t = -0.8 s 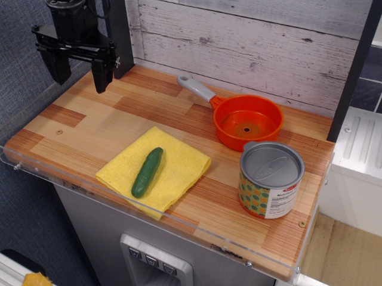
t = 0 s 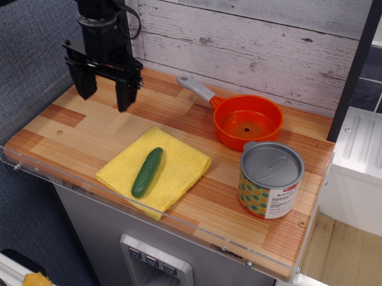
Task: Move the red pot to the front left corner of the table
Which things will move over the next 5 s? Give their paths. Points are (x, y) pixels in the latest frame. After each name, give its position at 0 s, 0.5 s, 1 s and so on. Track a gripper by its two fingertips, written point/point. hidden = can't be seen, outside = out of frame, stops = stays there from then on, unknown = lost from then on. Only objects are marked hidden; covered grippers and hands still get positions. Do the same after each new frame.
red pot with grey handle: (240, 117) (240, 117) (240, 117) (241, 118) (245, 120) (246, 128) (219, 117) (161, 107) (115, 114) (92, 121) (79, 128)
black robot gripper: (86, 98)/(123, 111) (135, 97)/(170, 110) (187, 108)/(224, 120) (205, 123)/(243, 135) (209, 133)/(235, 136) (214, 139)/(225, 139) (187, 129)/(196, 128) (131, 123)/(140, 121) (85, 132)/(95, 128) (61, 142)/(74, 137) (47, 150)/(65, 145)

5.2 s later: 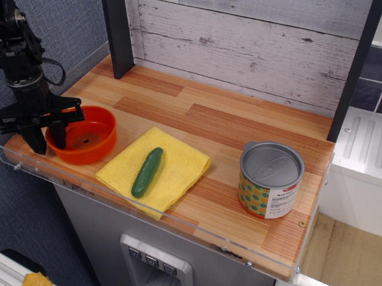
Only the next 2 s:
black robot gripper: (42, 154)/(61, 148) (22, 138)/(66, 134) (46, 108)/(94, 114) (110, 94)/(157, 106) (159, 85)/(205, 102)

